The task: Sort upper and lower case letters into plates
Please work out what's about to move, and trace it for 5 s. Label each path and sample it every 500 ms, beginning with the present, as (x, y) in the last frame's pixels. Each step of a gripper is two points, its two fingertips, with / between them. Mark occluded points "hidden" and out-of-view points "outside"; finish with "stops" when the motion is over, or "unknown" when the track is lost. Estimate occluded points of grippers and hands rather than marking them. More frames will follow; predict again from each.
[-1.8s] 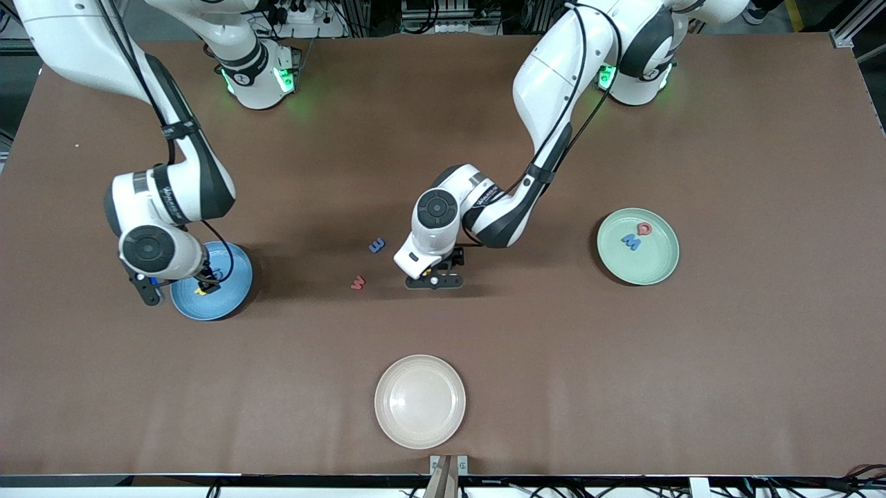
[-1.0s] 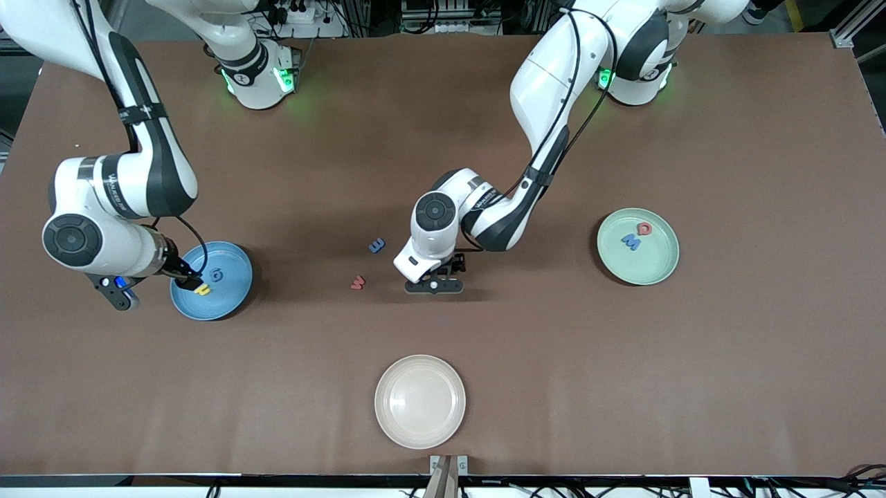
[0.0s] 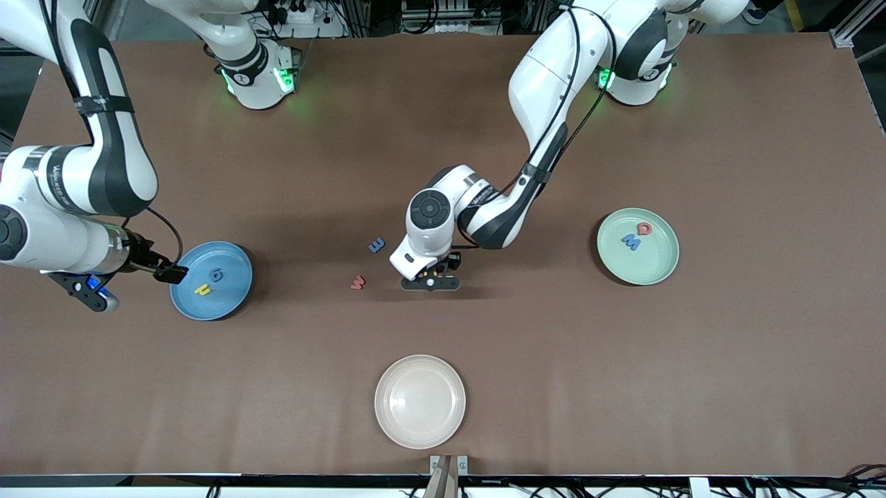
robot's left gripper: (423, 270)/(437, 270) (430, 267)/(444, 266) (443, 270)/(456, 269) (494, 268)/(507, 268) (549, 257)/(562, 260) (604, 232)/(617, 237) (616, 221)/(628, 226) (602, 218)/(627, 228) (541, 219)/(576, 224) (478, 216)/(514, 208) (440, 227)/(473, 213)
robot's right gripper: (154, 247)/(186, 271) (157, 246)/(189, 270) (167, 247)/(199, 271) (232, 252)/(257, 282) (316, 243)/(333, 276) (360, 236)/(375, 267) (371, 222)/(390, 249) (367, 227)/(387, 253) (366, 230)/(386, 255) (368, 233)/(385, 253) (375, 241)/(381, 248)

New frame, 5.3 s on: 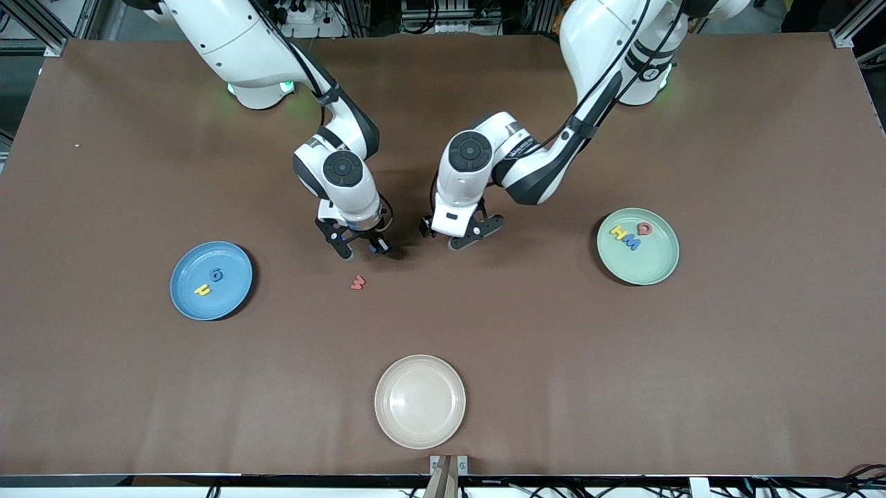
blue letter m: (377, 245) (377, 245) (377, 245) (339, 259) hidden hidden hidden (221, 284) stops
robot's left gripper: (433, 234)/(464, 217) (428, 232)/(457, 214) (430, 233)/(457, 213) (429, 238)/(454, 217) (428, 237)/(452, 216) (428, 235)/(446, 219) (428, 235)/(445, 220) (431, 232)/(442, 222) (431, 232)/(442, 223) (444, 242)/(455, 232) (481, 258)/(495, 251)
robot's right gripper: (375, 241)/(381, 248) (375, 241)/(381, 248) (376, 241)/(382, 249) (342, 250)/(348, 256) (313, 259)/(321, 266) (263, 259)/(271, 267) (217, 262)/(226, 268) (195, 261)/(216, 277) (189, 255)/(220, 279) (191, 259)/(223, 283) (206, 263)/(235, 289)

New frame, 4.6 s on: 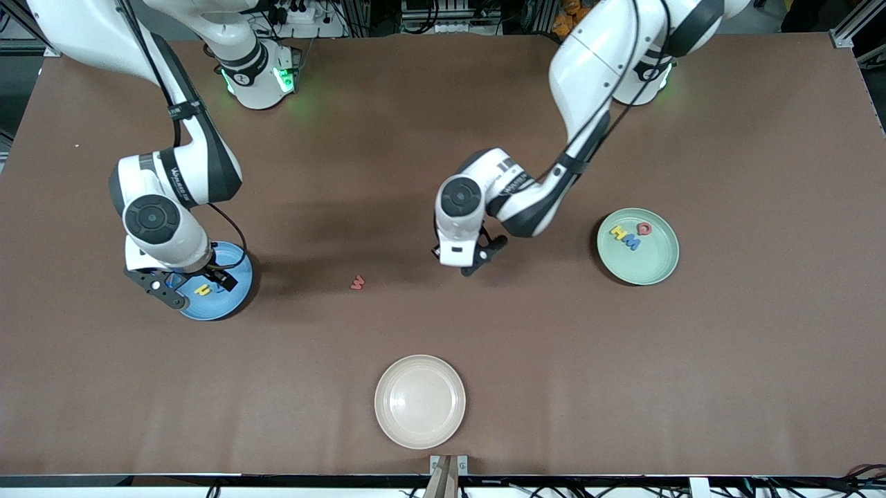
robot's left gripper: (450, 250)/(462, 240) (497, 259)/(511, 253) (568, 256)/(584, 254) (608, 237)/(623, 239) (622, 233)/(637, 236) (610, 228)/(639, 233) (607, 234)/(643, 241) (657, 259)/(701, 264) (737, 247)/(792, 248) (736, 202)/(794, 205) (736, 196)/(795, 199)
robot's right gripper: (194, 260)/(226, 283) (217, 265)/(246, 290) (270, 279)/(300, 300) (321, 273)/(351, 292) (340, 276)/(367, 296) (349, 273)/(375, 293) (350, 270)/(376, 290) (354, 275)/(371, 288) (358, 279)/(366, 285) (339, 275)/(346, 281) (291, 273)/(299, 280)

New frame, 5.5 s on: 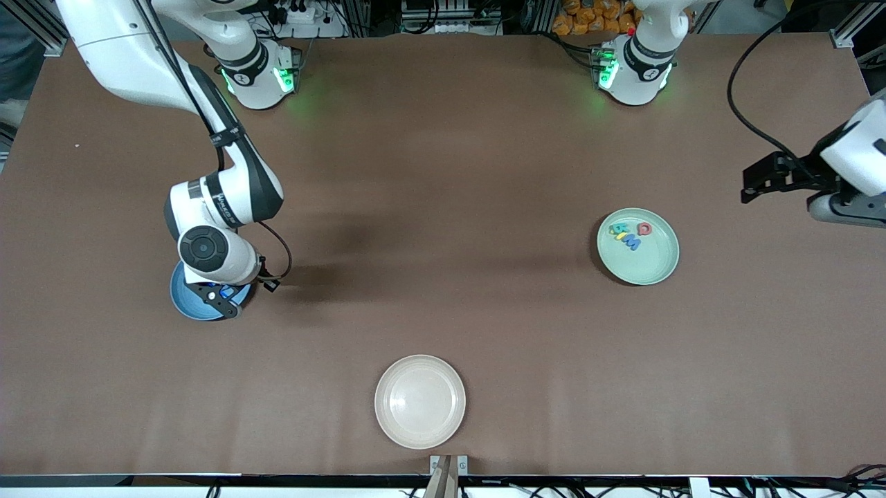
robot's left gripper: (746, 199)/(807, 206) (755, 196)/(818, 202) (757, 196)/(818, 201) (756, 195)/(816, 200) (754, 192)/(814, 197) (742, 183)/(799, 187) (734, 165)/(790, 170) stops
robot's right gripper: (261, 271)/(269, 277) (261, 271)/(269, 277) (261, 271)/(269, 277) (258, 270)/(267, 277) (245, 278)/(254, 285) (214, 271)/(223, 278) (200, 269)/(219, 283) (182, 277)/(212, 302) (141, 269)/(181, 282) (162, 237)/(206, 238) (120, 223)/(168, 221)

